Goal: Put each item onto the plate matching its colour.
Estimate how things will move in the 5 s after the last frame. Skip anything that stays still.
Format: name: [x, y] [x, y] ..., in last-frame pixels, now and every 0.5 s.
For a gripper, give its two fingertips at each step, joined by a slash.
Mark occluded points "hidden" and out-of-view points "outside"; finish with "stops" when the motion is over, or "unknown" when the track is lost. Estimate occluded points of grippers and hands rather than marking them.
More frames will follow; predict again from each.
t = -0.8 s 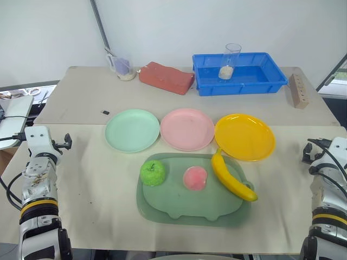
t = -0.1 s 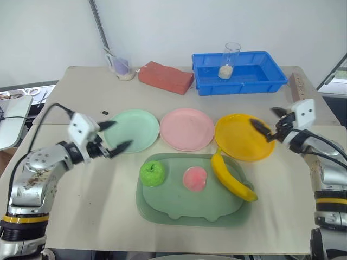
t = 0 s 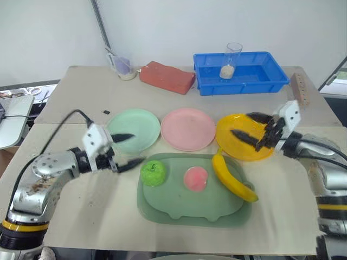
green apple: [153, 173] [153, 173] [153, 171] [148, 152] [148, 143] [149, 135] [149, 128] [149, 123] stops
pink peach: [196, 178] [196, 178] [196, 178] [196, 178] [196, 178] [196, 178] [196, 178] [196, 178] [196, 179] [192, 150] [187, 118]
left gripper: [136, 135]/[147, 158] [147, 149]/[155, 174] [153, 156]/[159, 177] [147, 141]/[154, 155] [148, 137]/[155, 155] [148, 132]/[155, 154] [160, 143]/[163, 172] [160, 154]/[162, 185] [160, 160]/[162, 193] [152, 143]/[160, 169] [141, 129]/[157, 147]
right gripper: [230, 130]/[246, 114] [205, 167]/[211, 140] [191, 180]/[193, 148] [183, 162]/[188, 132] [186, 163]/[191, 135] [189, 165]/[194, 138] [197, 175]/[200, 148] [192, 182]/[197, 157] [191, 187]/[195, 164] [186, 156]/[194, 139] [180, 124]/[192, 111]

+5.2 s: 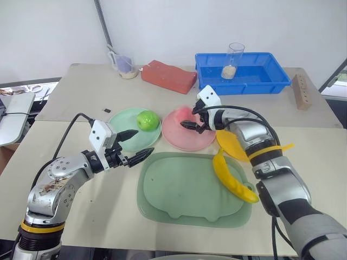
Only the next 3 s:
yellow banana: [231, 179] [231, 179] [231, 179] [228, 176] [243, 134] [245, 139] [242, 139]
left gripper: [139, 131]/[155, 148] [154, 146]/[164, 171] [169, 158]/[169, 190] [170, 158]/[171, 190] [169, 137]/[178, 163] [148, 133]/[159, 155] [74, 107]/[97, 115]
right gripper: [180, 123]/[192, 110] [205, 150]/[216, 131] [221, 185]/[235, 167] [220, 181]/[229, 174] [234, 140]/[246, 131] [240, 136]/[258, 126] [271, 116]/[293, 109]

